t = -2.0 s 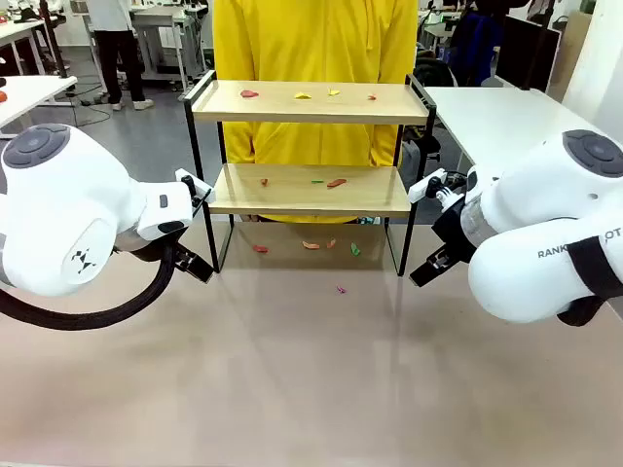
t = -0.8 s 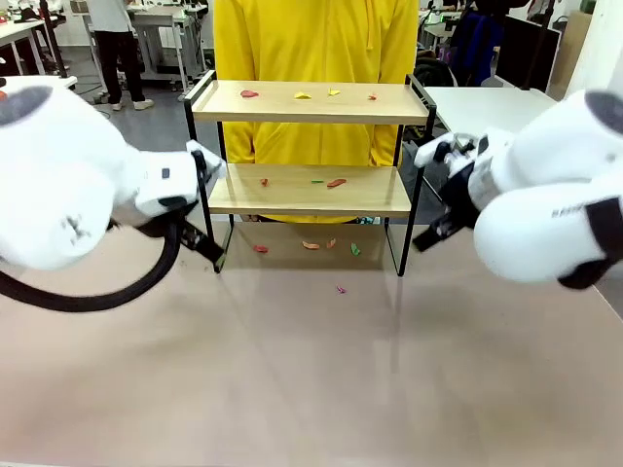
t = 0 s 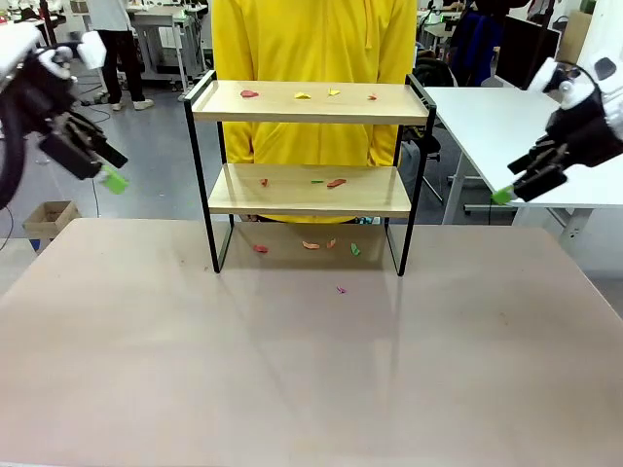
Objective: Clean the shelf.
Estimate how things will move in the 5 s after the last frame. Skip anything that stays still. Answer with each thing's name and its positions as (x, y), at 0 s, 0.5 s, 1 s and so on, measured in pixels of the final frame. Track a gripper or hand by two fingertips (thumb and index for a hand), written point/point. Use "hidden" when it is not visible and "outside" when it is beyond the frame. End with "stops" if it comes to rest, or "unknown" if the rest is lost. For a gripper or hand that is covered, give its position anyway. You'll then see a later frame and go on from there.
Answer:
turquoise microfiber duster: hidden hidden hidden hidden hidden hidden hidden hidden (444, 113) (454, 106) (455, 104)
hand on the right: outside outside outside outside outside outside outside outside (447, 96)/(454, 130) (461, 101)/(458, 138) (463, 100)/(458, 137)
robot's left gripper: (120, 189)/(124, 164) (76, 205)/(94, 173) (78, 203)/(96, 170) (80, 183)/(97, 158) (79, 160)/(99, 141) (75, 174)/(93, 150) (82, 176)/(98, 152) stops
robot's right gripper: (511, 173)/(497, 200) (517, 194)/(517, 220) (518, 193)/(518, 220) (512, 184)/(514, 205) (497, 175)/(506, 191) (506, 175)/(516, 192) stops

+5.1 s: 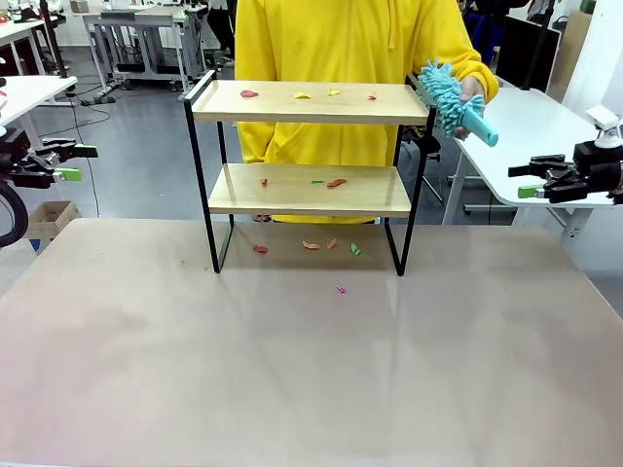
turquoise microfiber duster: (455, 103) (450, 99) (445, 96) (444, 94) (444, 94) (443, 95) (443, 96) stops
robot's right gripper: (508, 174)/(518, 191) (508, 174)/(518, 191) (527, 154)/(534, 167) (569, 95)/(561, 97) (556, 84)/(533, 81) (566, 81)/(542, 78) (533, 57)/(500, 52) (504, 69)/(459, 69) (500, 119)/(454, 122) (477, 137)/(468, 137) (479, 136)/(469, 137)

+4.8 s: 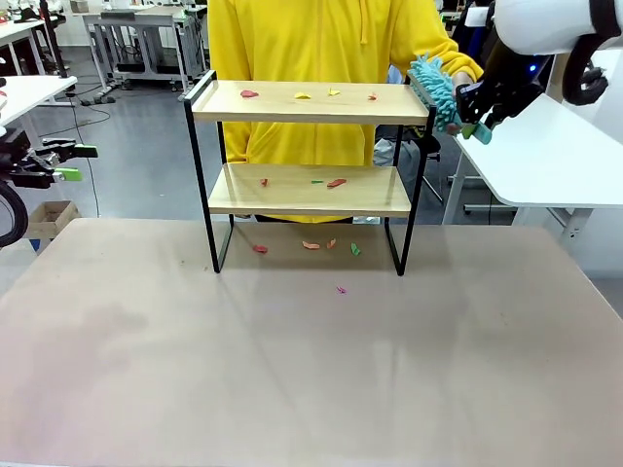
turquoise microfiber duster: (444, 97) (448, 102) (448, 107) (449, 113) (491, 126) (544, 145) (559, 185) (544, 242) (522, 296) stops
robot's right gripper: (483, 135)/(464, 136) (481, 139)/(475, 139) (482, 143)/(476, 143) (482, 143)/(475, 143) (494, 145)/(487, 145) (621, 145)/(615, 148) outside outside outside stops

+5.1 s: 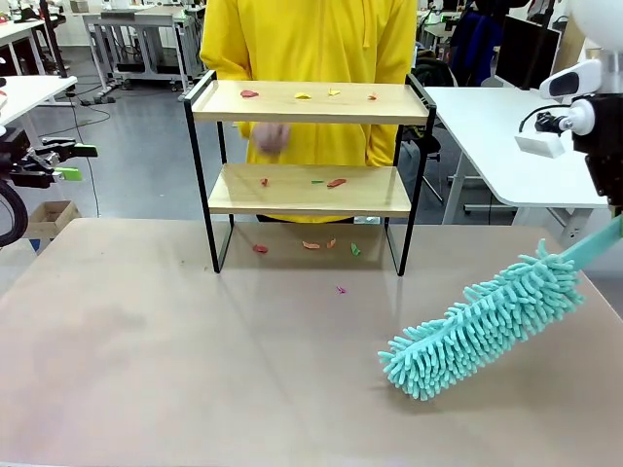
turquoise microfiber duster: (520, 300) (520, 300) (520, 300) (520, 300) (520, 300) (520, 300) (520, 300) (520, 300) (466, 259) (341, 158) (313, 123)
hand on the left: (286, 139)/(277, 150) (320, 64)/(312, 68) (324, 83)/(315, 88) (324, 83)/(315, 88) (325, 82)/(317, 88) (326, 81)/(319, 87) (325, 80)/(319, 86) (325, 83)/(319, 89) (326, 83)/(319, 89) (326, 73)/(319, 77) (323, 66)/(313, 71)
robot's right gripper: outside outside outside outside outside outside outside outside (586, 205)/(591, 209) (470, 153)/(470, 154) (406, 145)/(401, 145)

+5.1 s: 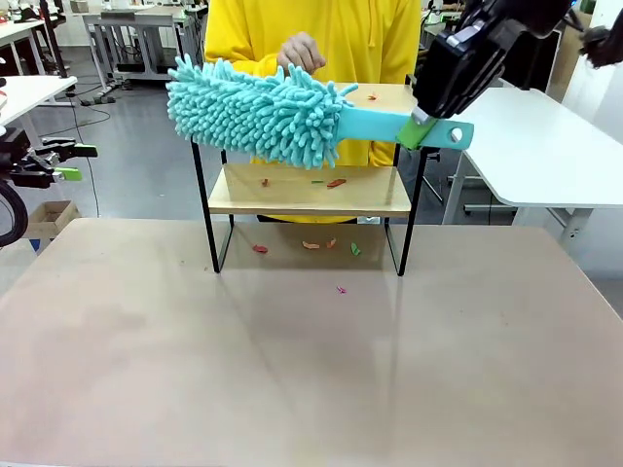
turquoise microfiber duster: (308, 116) (278, 75) (248, 35) (233, 36) (227, 65) (224, 83) (257, 83) (329, 83) (384, 84) (417, 78) (384, 78)
large red scrap: hidden hidden (249, 93) (250, 93) (251, 93) (252, 93) (284, 93) (345, 122) (374, 192) (391, 234) (391, 234)
large yellow scrap: hidden hidden (303, 95) (303, 95) (303, 95) (303, 95) (314, 97) (347, 138) (389, 237) (414, 297) (414, 297)
small yellow scrap: hidden hidden (334, 92) (334, 92) (334, 92) (334, 92) (335, 92) (356, 120) (401, 192) (428, 234) (428, 234)
small red scrap: (372, 97) (372, 97) (372, 97) (372, 97) (372, 97) (372, 97) (372, 97) (381, 124) (403, 192) (417, 233) (417, 233)
robot's right gripper: (409, 145)/(404, 145) (367, 116)/(359, 115) (268, 58)/(257, 56) (236, 55)/(226, 52) (221, 77)/(211, 75) (220, 107)/(211, 104) (246, 105)/(237, 103) (377, 110)/(368, 109) (455, 124)/(445, 123) (444, 124)/(435, 123) (448, 83)/(440, 82)

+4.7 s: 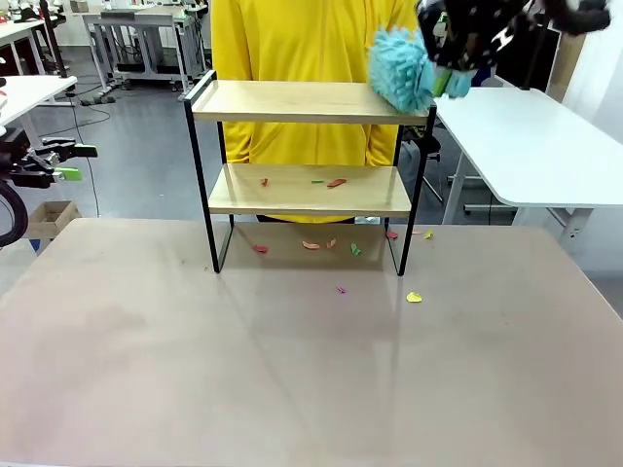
turquoise microfiber duster: (416, 71) (362, 83) (369, 189) (397, 273) (414, 323) stops
robot's right gripper: (447, 99)/(437, 98) (441, 109)/(434, 110) (481, 195)/(479, 198) (524, 294)/(524, 299) (537, 314)/(538, 319) stops

